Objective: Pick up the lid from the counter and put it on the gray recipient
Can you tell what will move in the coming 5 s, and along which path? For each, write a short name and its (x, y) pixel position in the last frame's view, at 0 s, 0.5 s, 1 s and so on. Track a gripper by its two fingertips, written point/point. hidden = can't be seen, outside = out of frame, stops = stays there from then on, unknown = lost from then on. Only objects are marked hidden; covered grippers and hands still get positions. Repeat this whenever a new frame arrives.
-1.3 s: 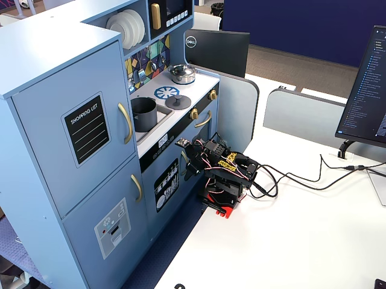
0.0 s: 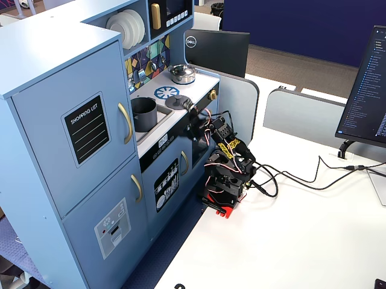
gray pot lid: (178, 102) (178, 102) (178, 102) (178, 102) (178, 102) (178, 102) (175, 93) (165, 85) (152, 89) (145, 97) (142, 100)
black robot gripper: (179, 135)/(180, 136) (176, 122)/(180, 123) (174, 109)/(179, 109) (171, 101)/(180, 101) (169, 99)/(180, 98) (172, 99)/(179, 98) (171, 90)/(176, 89) (162, 82)/(166, 80) (148, 87)/(151, 85) (141, 95)/(144, 93) (137, 99)/(141, 96)

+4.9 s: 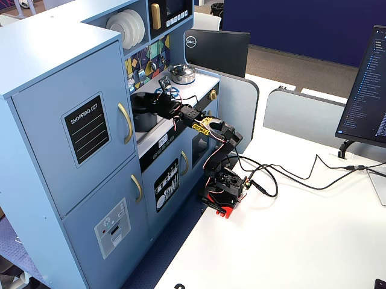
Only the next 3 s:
black robot gripper: (138, 99)/(141, 96) (137, 102)/(141, 97) (136, 106)/(141, 99) (150, 117)/(155, 111) (172, 143)/(174, 142) (177, 170)/(179, 171) (186, 179)/(187, 180)

